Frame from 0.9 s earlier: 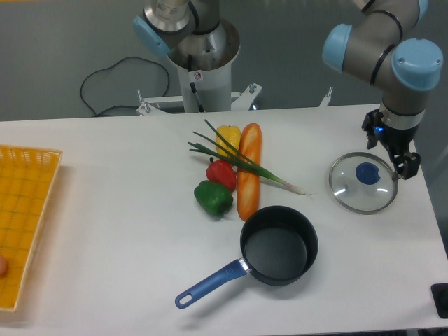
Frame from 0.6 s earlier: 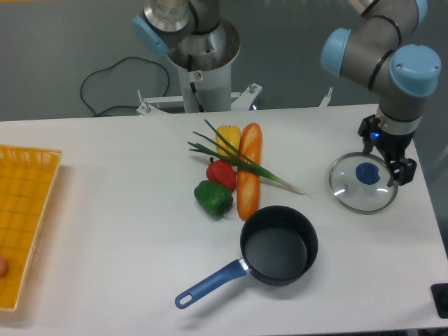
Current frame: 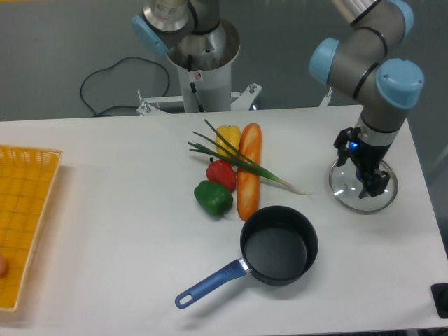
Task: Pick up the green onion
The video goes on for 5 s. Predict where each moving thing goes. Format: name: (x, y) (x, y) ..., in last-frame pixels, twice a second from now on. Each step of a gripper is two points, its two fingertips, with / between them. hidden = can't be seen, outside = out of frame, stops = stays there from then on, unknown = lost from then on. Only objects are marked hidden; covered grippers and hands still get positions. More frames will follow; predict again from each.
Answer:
green onion: (244, 162) (244, 162) (244, 162) (244, 162) (244, 162) (244, 162) (244, 162) (242, 165) (241, 178) (243, 188) (252, 185)
green bell pepper: (214, 198) (214, 198) (214, 198) (214, 198) (214, 198) (214, 198) (214, 198) (214, 198) (212, 203) (210, 207) (210, 207)
gripper: (365, 194)/(344, 165) (338, 199)/(320, 170) (320, 203)/(307, 173) (308, 196)/(296, 166) (302, 195)/(291, 166) (299, 197)/(289, 169) (295, 196)/(286, 174) (291, 193)/(285, 179) (292, 188)/(289, 181) (298, 187)/(295, 180) (307, 178)/(304, 172)

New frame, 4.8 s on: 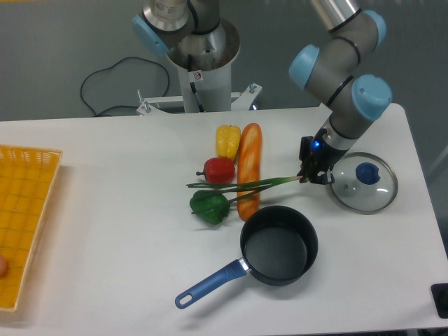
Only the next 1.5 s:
green onion: (246, 186) (264, 183) (282, 181) (292, 179)
gripper: (302, 183)/(299, 176) (322, 169)/(318, 162) (342, 157)/(340, 154) (363, 156)/(361, 153)

